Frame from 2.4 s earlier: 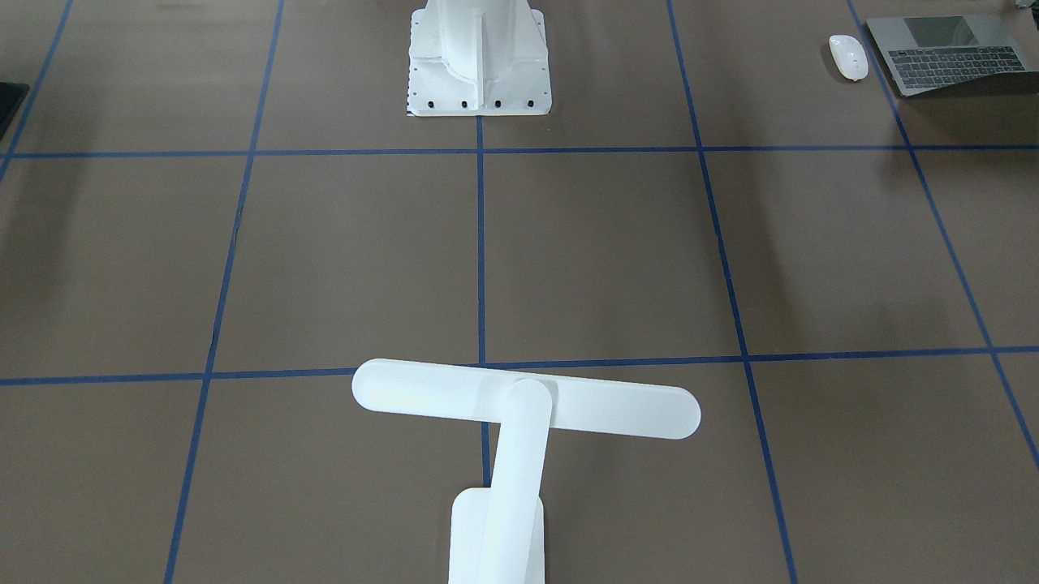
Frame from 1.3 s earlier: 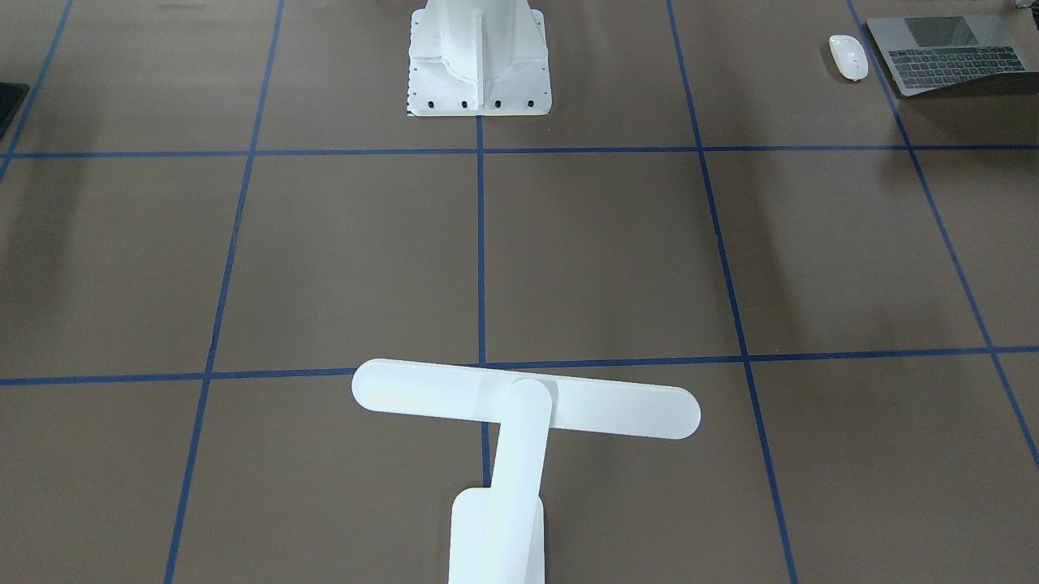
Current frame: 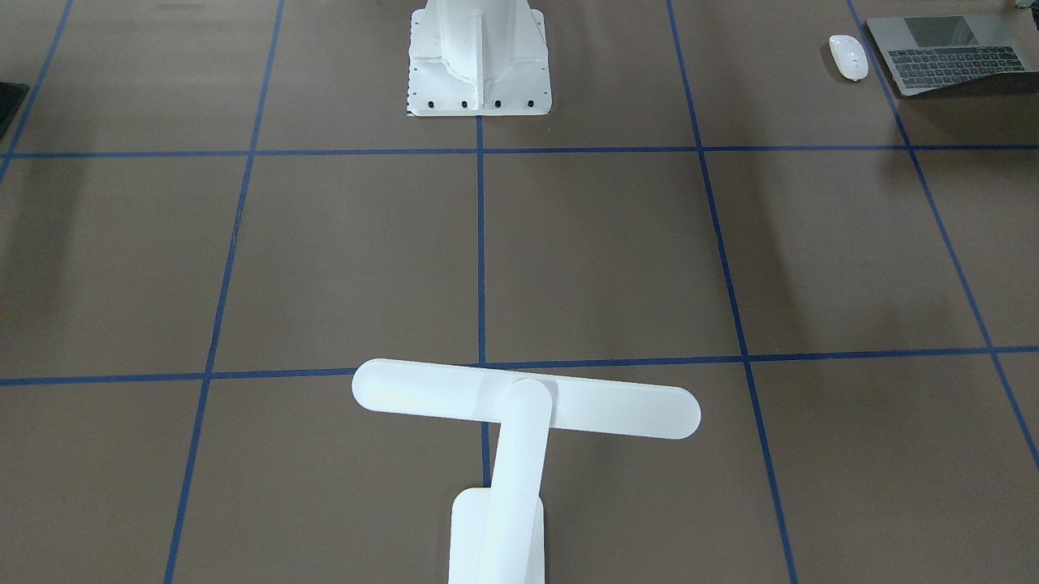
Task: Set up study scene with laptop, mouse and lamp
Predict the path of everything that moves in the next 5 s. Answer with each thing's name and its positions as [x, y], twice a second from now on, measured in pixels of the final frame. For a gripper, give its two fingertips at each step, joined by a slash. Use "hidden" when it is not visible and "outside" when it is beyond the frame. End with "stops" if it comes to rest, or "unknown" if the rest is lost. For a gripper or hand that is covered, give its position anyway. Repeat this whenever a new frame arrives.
grey laptop: [961, 57] [961, 57] [961, 57] [961, 57] [961, 57] [961, 57] [961, 57] [962, 58] [964, 59] [977, 67] [999, 78]

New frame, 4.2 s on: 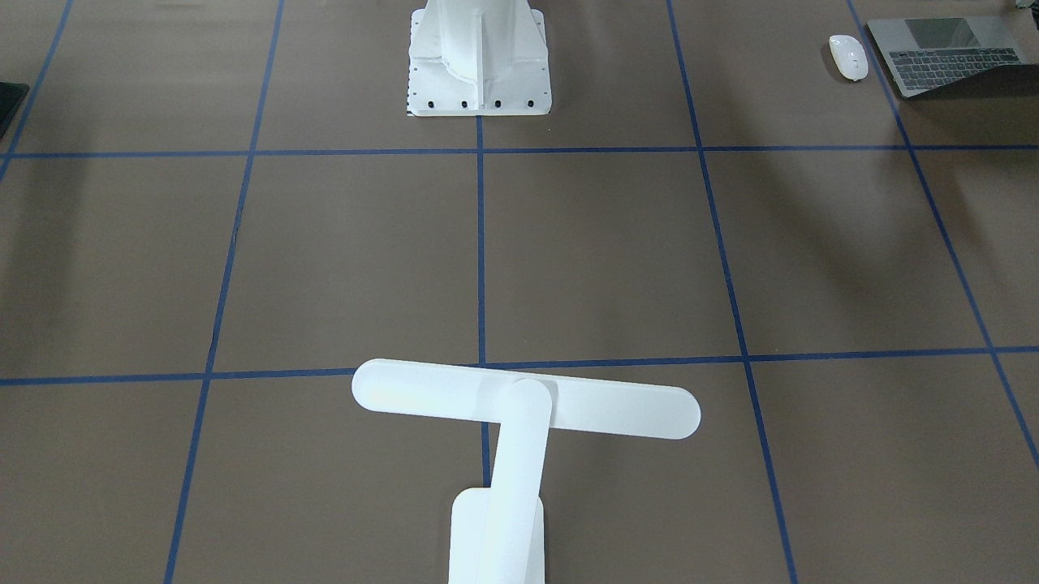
grey laptop: [964, 60] [986, 72] [1008, 83] [991, 99] [931, 119] [871, 139] [776, 148] [679, 157] [649, 177] [618, 196] [604, 215]
robot's left gripper: outside outside outside outside outside [924, 108]/[924, 112] [786, 120]/[786, 124] [704, 138]/[705, 142] [662, 158]/[662, 162] [643, 201]/[643, 205] [634, 244]/[634, 248]

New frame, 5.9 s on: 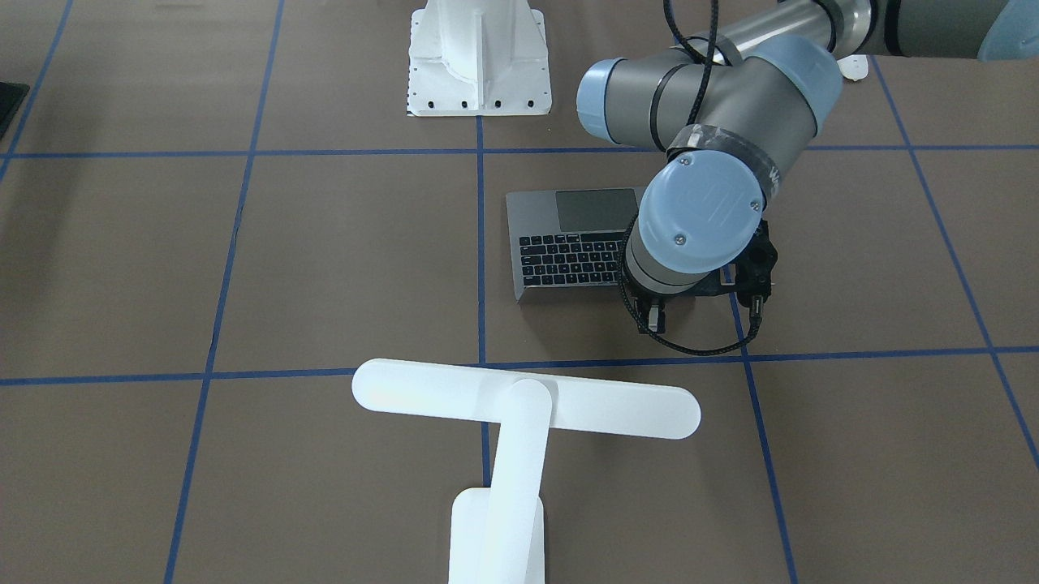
robot's left gripper: [641, 287]/[641, 291] [636, 292]/[636, 296] [638, 275]/[638, 313] [652, 262]/[653, 329] [706, 246]/[703, 313] [758, 225]/[728, 281] [790, 228]/[739, 267] [845, 232]/[777, 250] [888, 237]/[815, 244] [894, 236]/[822, 242] [897, 236]/[825, 242]

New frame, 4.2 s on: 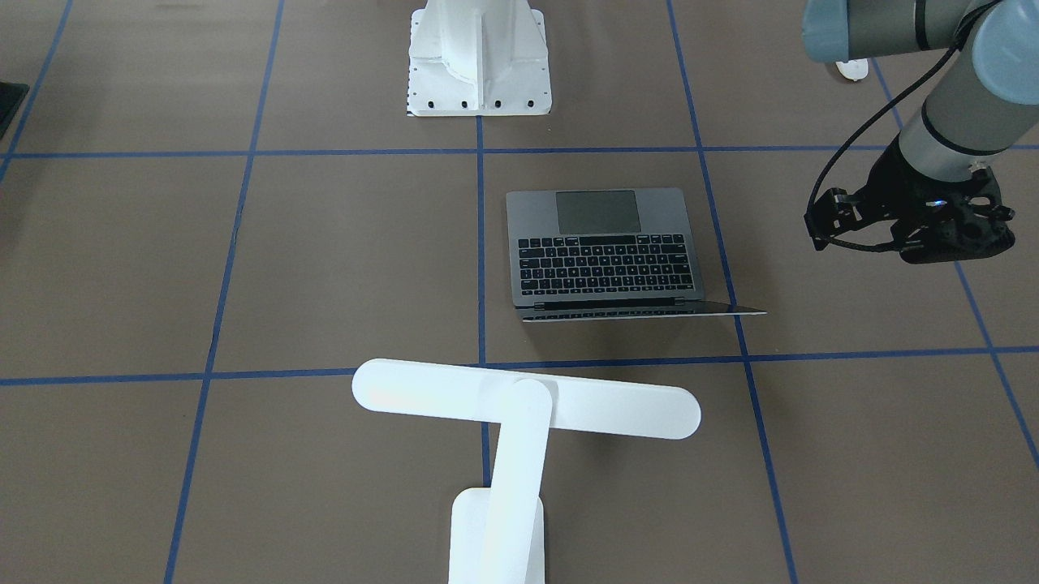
black mouse pad: [7, 105] [7, 105] [7, 105] [7, 105] [7, 105] [7, 105] [8, 101] [16, 98] [25, 95] [35, 93] [81, 103]
robot's right gripper: outside outside outside outside outside outside outside outside outside [19, 79]/[19, 79] [68, 87]/[68, 87]

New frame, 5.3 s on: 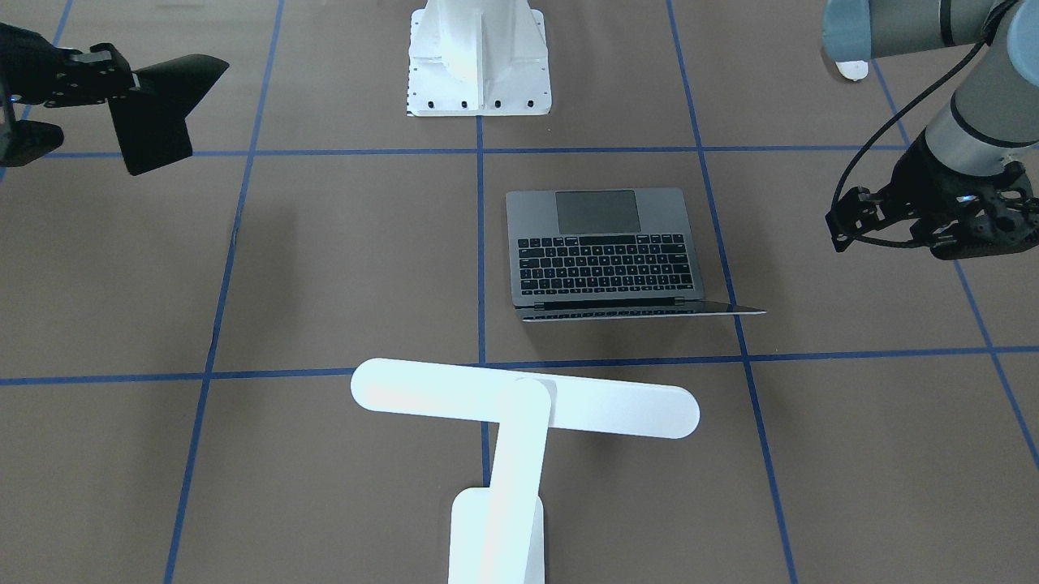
black mouse pad: [161, 110] [234, 122] [297, 146] [336, 193] [370, 217] [404, 241] [411, 246] stops
robot's left gripper: [912, 237]/[839, 245] [915, 239]/[844, 247] [917, 247]/[846, 255] [918, 258]/[848, 266] [922, 261]/[854, 269] [925, 262]/[858, 270] [927, 266]/[861, 274] [928, 270]/[862, 278] [928, 276]/[863, 284] [929, 285]/[864, 293] [928, 286]/[864, 293]
robot's right gripper: [152, 92]/[152, 92] [250, 107]/[250, 107] [291, 133]/[291, 133] [336, 195]/[336, 195] [375, 226]/[374, 226] [412, 260]/[412, 260] [431, 272]/[430, 272] [440, 275]/[440, 275] stops

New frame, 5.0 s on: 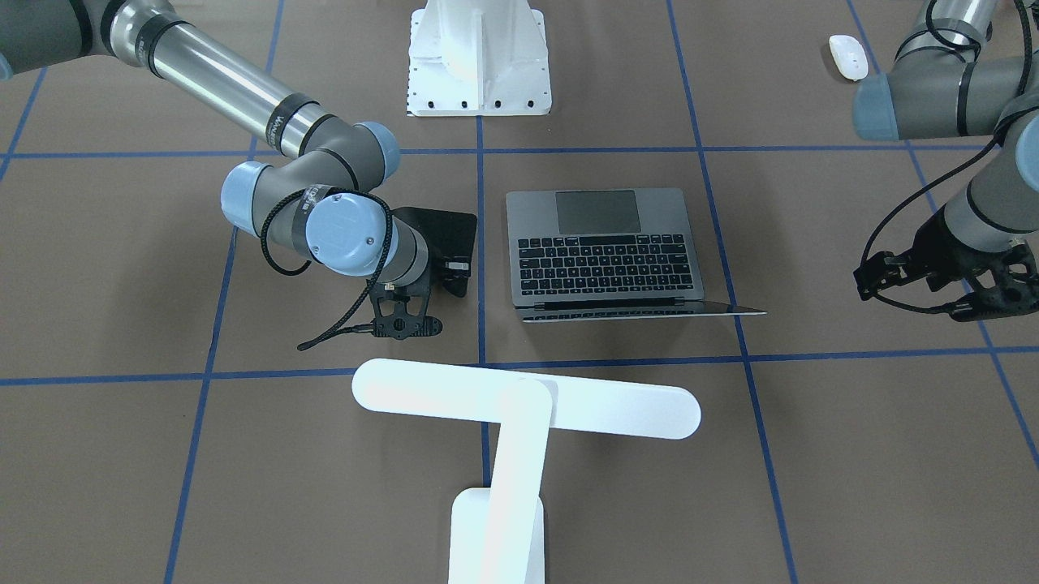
robot's left gripper: [928, 286]/[864, 293] [932, 286]/[867, 294] [934, 286]/[869, 294] [944, 273]/[880, 280] [975, 207]/[914, 211] [993, 157]/[944, 165] [1001, 99]/[957, 107] [996, 85]/[954, 95] [970, 93]/[931, 104] [921, 108]/[881, 119] [907, 90]/[866, 98]
robot's right gripper: [443, 279]/[441, 279] [459, 281]/[422, 283] [459, 308]/[401, 310] [427, 338]/[366, 339] [292, 353]/[232, 346] [203, 322]/[136, 318] [148, 287]/[78, 287] [157, 275]/[88, 276] [181, 268]/[114, 268] [188, 266]/[121, 266] [190, 263]/[123, 264]

